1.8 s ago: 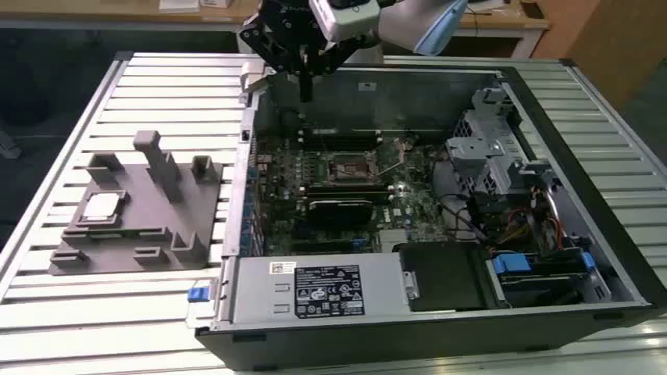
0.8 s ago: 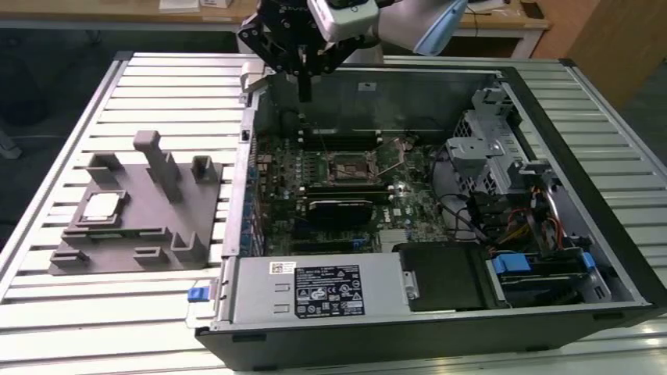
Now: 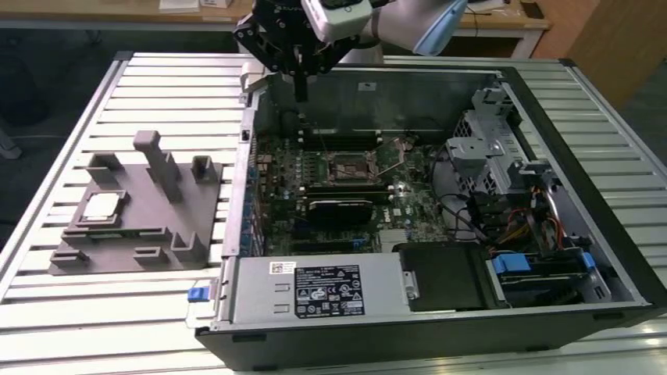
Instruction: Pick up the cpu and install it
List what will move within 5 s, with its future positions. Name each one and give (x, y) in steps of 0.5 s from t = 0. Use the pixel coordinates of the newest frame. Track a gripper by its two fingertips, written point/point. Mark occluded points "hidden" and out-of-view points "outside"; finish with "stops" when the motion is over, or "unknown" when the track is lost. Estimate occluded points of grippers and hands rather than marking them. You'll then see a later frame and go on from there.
gripper: (303, 108)/(302, 108) (299, 108)/(298, 108) (295, 108)/(294, 108) (292, 108)/(291, 108) (288, 108)/(288, 108) (285, 108)/(285, 108) (283, 108)/(282, 108) (280, 109)/(279, 109) (276, 109)/(276, 109) (272, 109)/(271, 109) (268, 109)/(267, 109)

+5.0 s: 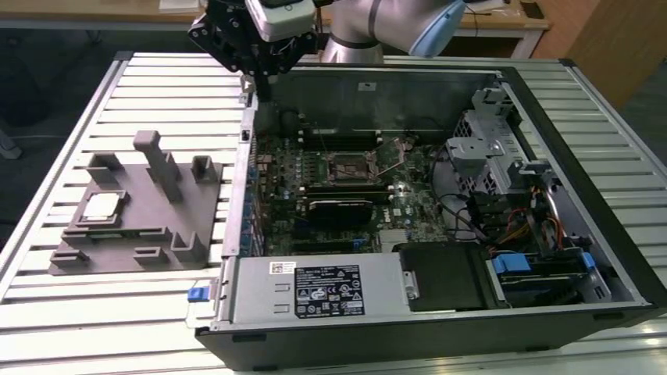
gripper: (268, 109)/(267, 109) (264, 109)/(264, 109) (260, 109)/(260, 109) (256, 109)/(255, 109) (251, 109)/(250, 109) (246, 109)/(245, 109) (242, 109)/(241, 109) (238, 109)/(237, 109) (234, 109)/(233, 109) (230, 109)/(229, 109) (226, 109)/(226, 109)

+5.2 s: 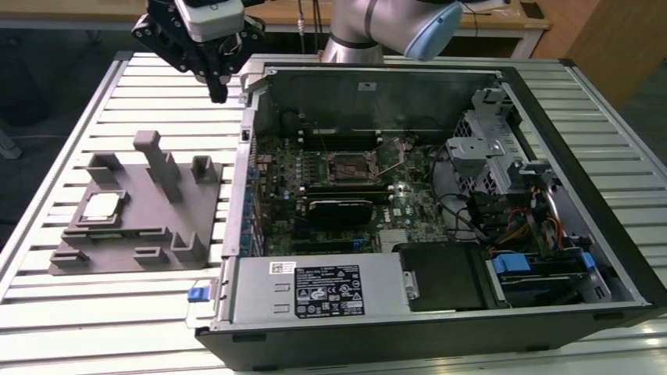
gripper: (224, 109)/(224, 109) (221, 109)/(220, 109) (216, 109)/(216, 109) (211, 110)/(210, 110) (206, 110)/(205, 110) (201, 110)/(200, 110) (195, 110)/(194, 110) (188, 111)/(188, 111) (184, 114)/(184, 114) (180, 116)/(180, 116) (176, 119)/(175, 119)

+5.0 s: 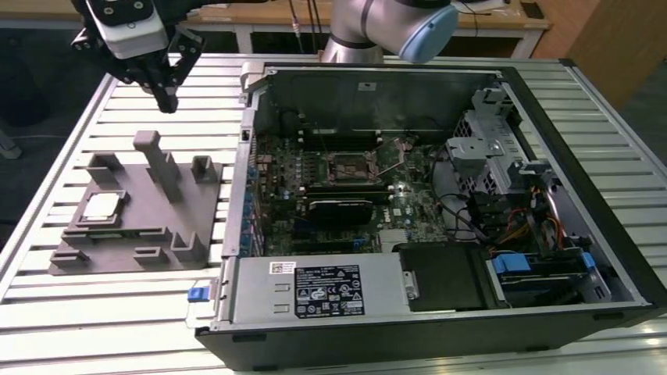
gripper: (176, 119)/(175, 119) (169, 123)/(169, 123) (162, 128)/(161, 128) (155, 131)/(155, 131) (149, 135)/(148, 135) (141, 138)/(140, 138) (133, 141)/(132, 141) (125, 145)/(125, 145) (118, 149)/(117, 149) (110, 154)/(110, 154) (108, 157)/(107, 157)

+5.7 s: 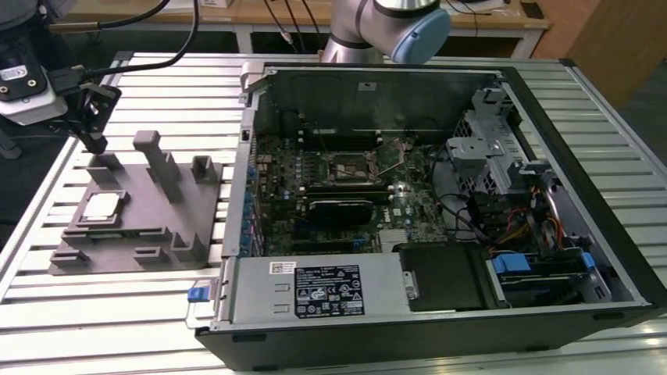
gripper: (107, 157)/(107, 157) (108, 158)/(107, 158) (108, 160)/(108, 160) (108, 164)/(108, 164) (107, 167)/(106, 167) (105, 171)/(104, 171) (104, 175)/(103, 175) (102, 179)/(102, 179) (101, 183)/(100, 183) (99, 187)/(98, 187) (98, 191)/(97, 191)

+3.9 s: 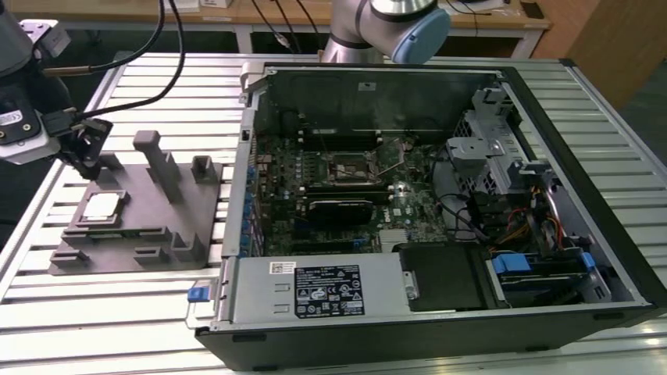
gripper: (101, 182)/(101, 182) (99, 186)/(99, 186) (98, 190)/(97, 190) (98, 194)/(97, 194) (99, 198)/(98, 198) (100, 202)/(99, 202) (101, 205)/(101, 205) (102, 208)/(102, 208) stops

